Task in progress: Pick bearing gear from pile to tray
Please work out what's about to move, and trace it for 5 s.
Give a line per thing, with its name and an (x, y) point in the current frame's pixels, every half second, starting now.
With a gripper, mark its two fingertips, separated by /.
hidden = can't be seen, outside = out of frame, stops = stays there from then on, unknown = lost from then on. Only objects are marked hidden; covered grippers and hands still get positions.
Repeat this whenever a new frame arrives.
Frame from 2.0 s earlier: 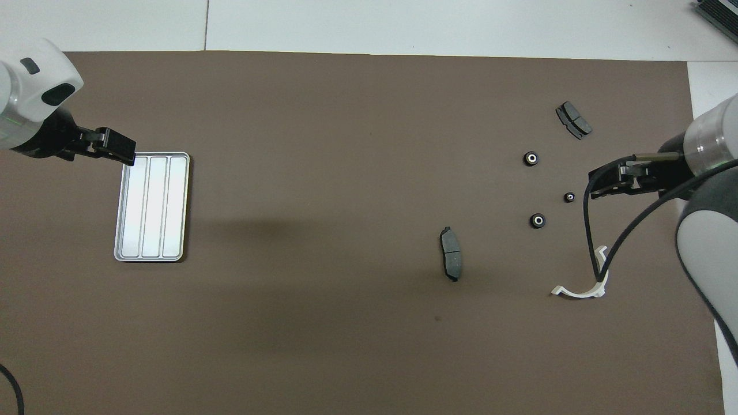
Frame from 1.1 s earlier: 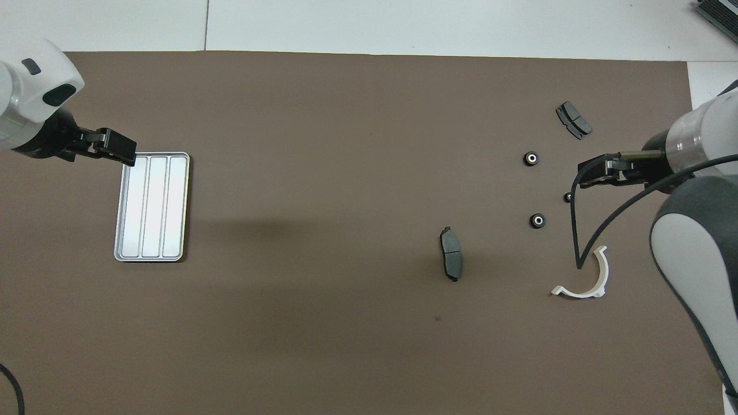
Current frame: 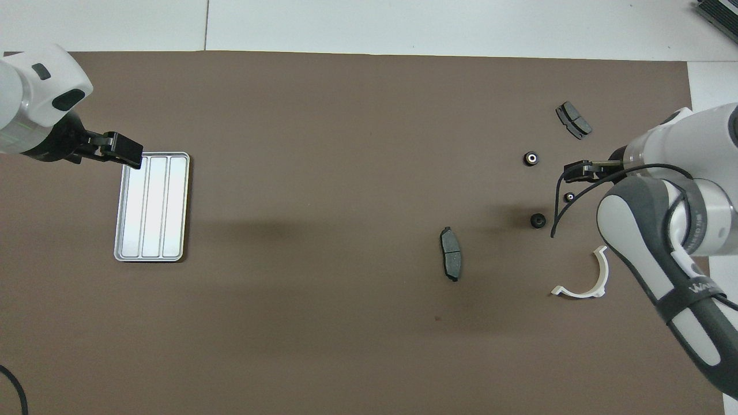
small black bearing gear: (568, 197) (568, 197) (568, 197) (569, 197) (571, 193) hidden hidden hidden hidden hidden (348, 216)
robot's right gripper: (615, 179)/(569, 177) (595, 180)/(555, 178) (583, 192)/(551, 191) (578, 199)/(559, 198) (573, 189)/(563, 189) (513, 176)/(503, 175) (440, 182)/(429, 180) (374, 198)/(364, 195) (349, 211)/(339, 208) (360, 217)/(339, 211) (408, 190)/(369, 177)

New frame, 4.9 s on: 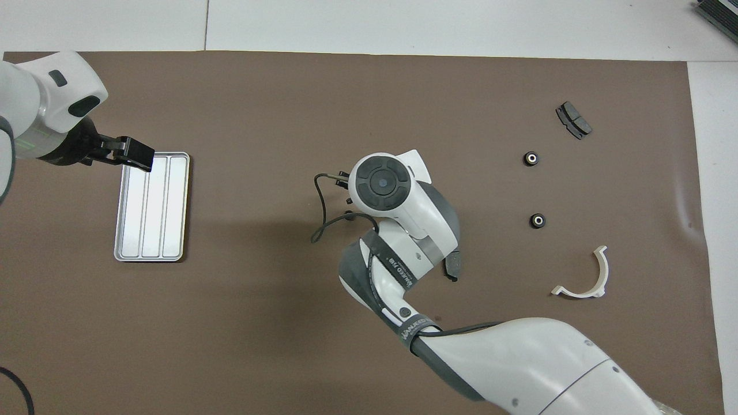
robot's left gripper: (143, 163)/(86, 157) (177, 150)/(122, 148) (282, 180)/(230, 180) (331, 192)/(286, 194) (360, 200)/(320, 201) (370, 208)/(331, 208) (370, 205)/(330, 204) (369, 206)/(329, 205) (372, 202)/(333, 201) (374, 196)/(335, 195) (368, 198)/(329, 197)
robot's right gripper: (391, 199)/(353, 185) (473, 180)/(432, 171) (537, 184)/(496, 181) (557, 201)/(517, 199) (560, 217)/(522, 215) (548, 218)/(527, 217) (544, 207)/(529, 206) (526, 182)/(510, 180) (495, 169)/(479, 166) (464, 166)/(448, 162) (453, 170)/(437, 167)

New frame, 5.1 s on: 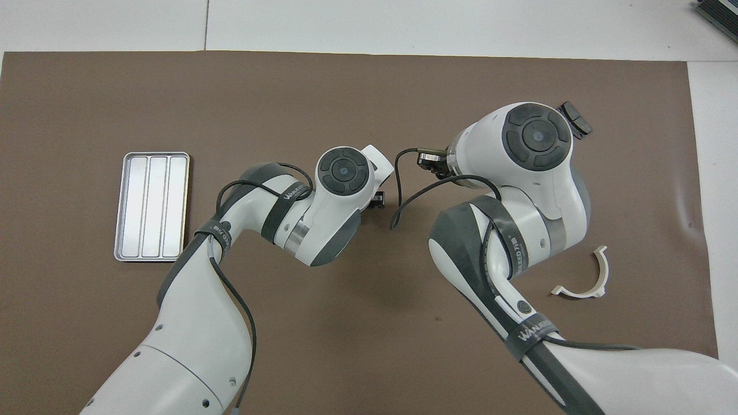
small black bearing gear: hidden hidden hidden hidden (255, 143) (139, 176) (137, 189) (137, 195) hidden hidden (137, 195)
robot's left gripper: (367, 200)/(329, 199) (364, 204)/(335, 203) (357, 209)/(336, 208) (349, 207)/(339, 207) (253, 135)/(242, 138) (139, 168)/(127, 169) (142, 185)/(124, 186) (202, 153)/(159, 158) (265, 142)/(226, 155) (319, 153)/(282, 162) (350, 193)/(321, 195)
robot's right gripper: (452, 171)/(436, 168) (449, 176)/(432, 173) (446, 179)/(429, 176) (445, 178)/(429, 175) (436, 180)/(419, 177) (387, 205)/(370, 203) (355, 215)/(340, 212) (341, 217)/(327, 213) (360, 217)/(323, 208) (426, 175)/(385, 166) (508, 158)/(462, 151)

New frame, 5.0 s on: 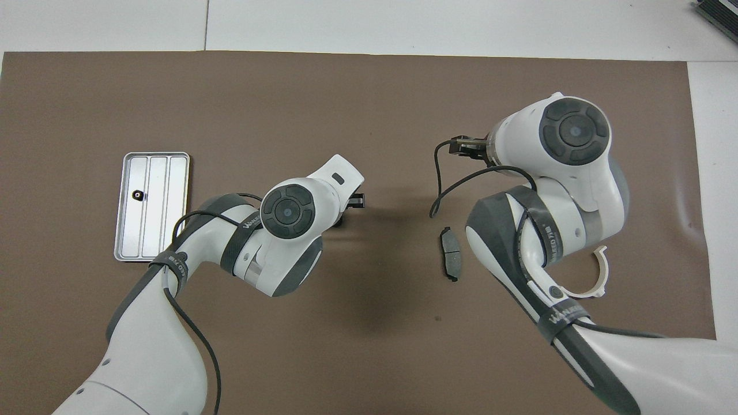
black bearing gear: (337, 219) hidden hidden (239, 166) (154, 184) (145, 168) (145, 168) hidden hidden hidden hidden
robot's left gripper: (350, 194)/(321, 196) (344, 207)/(321, 207) (336, 206)/(324, 206) (257, 154)/(244, 156) (149, 172)/(137, 171) (158, 176)/(122, 173) (165, 163)/(122, 161) (232, 154)/(190, 158) (243, 155)/(203, 160) stops
robot's right gripper: (511, 157)/(465, 150) (569, 144)/(523, 141) (577, 144)/(534, 142) (563, 148)/(523, 146) (553, 156)/(515, 155) (540, 159)/(522, 158) (537, 148)/(523, 148) (478, 151)/(463, 149) (403, 179)/(388, 175) (365, 207)/(350, 204) (360, 208)/(345, 205)

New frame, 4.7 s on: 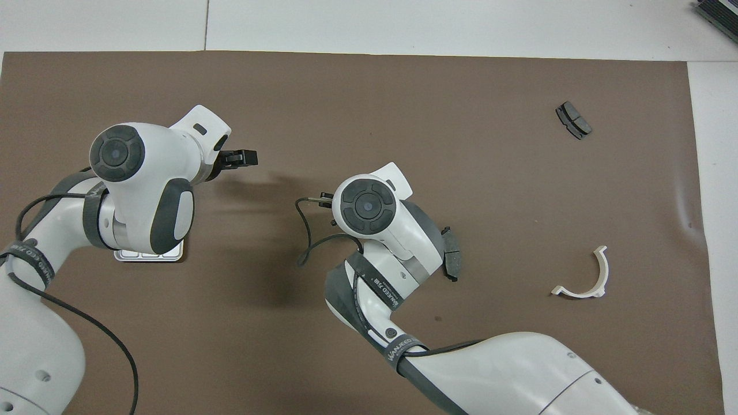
black bearing gear: hidden hidden hidden (352, 209) hidden hidden hidden hidden hidden (158, 202) (160, 209)
robot's left gripper: (246, 156)/(206, 161) (249, 156)/(208, 162) (304, 158)/(264, 165) (364, 183)/(324, 185) (376, 199)/(341, 198) (370, 208)/(348, 207) (366, 209)/(352, 209) (325, 167)/(310, 168) (212, 159)/(196, 160) (157, 194)/(142, 192) (165, 203)/(138, 199)
robot's right gripper: (361, 207)/(346, 204) (367, 210)/(341, 204) (417, 177)/(376, 167) (511, 162)/(464, 154) (587, 161)/(532, 157) (637, 166)/(578, 162) (638, 181)/(579, 176) (634, 192)/(575, 187) stops

